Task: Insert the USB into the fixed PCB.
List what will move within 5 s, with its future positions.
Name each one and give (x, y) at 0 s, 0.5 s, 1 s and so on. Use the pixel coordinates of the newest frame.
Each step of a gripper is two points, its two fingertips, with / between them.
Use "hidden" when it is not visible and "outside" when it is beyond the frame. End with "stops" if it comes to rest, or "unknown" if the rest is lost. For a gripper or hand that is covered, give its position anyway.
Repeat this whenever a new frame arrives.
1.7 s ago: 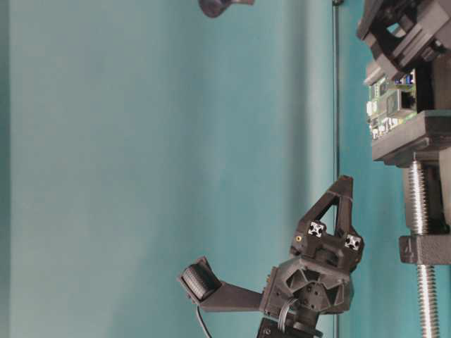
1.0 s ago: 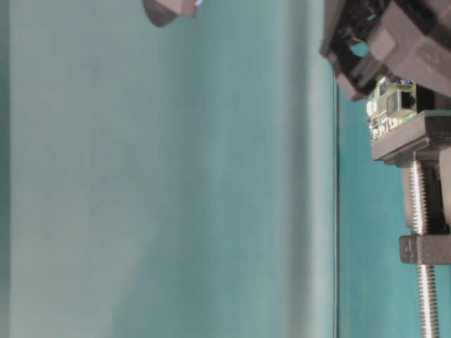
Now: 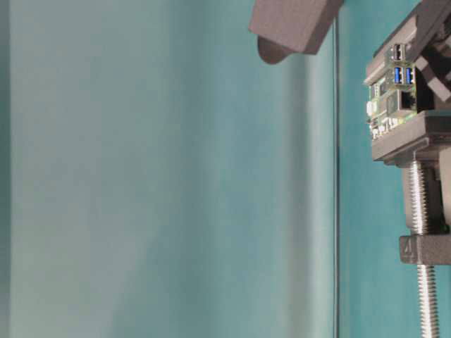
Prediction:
black USB plug with cable: hidden hidden hidden hidden (449, 55) (439, 32) hidden hidden hidden hidden hidden
right gripper: outside outside outside outside outside (441, 18)/(432, 2) (430, 25)/(423, 9) (410, 38)/(407, 21) (409, 42)/(408, 25) (411, 45)/(410, 28) (407, 47)/(406, 30)

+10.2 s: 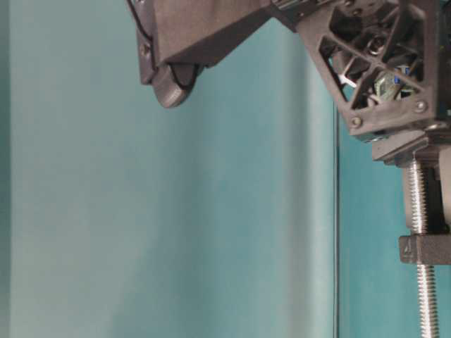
right gripper: (406, 54)/(405, 37) (406, 54)/(404, 37) (405, 54)/(404, 37) (405, 54)/(404, 37) (404, 60)/(404, 31) (401, 76)/(404, 17) (398, 88)/(403, 11) (401, 58)/(406, 5) outside outside outside

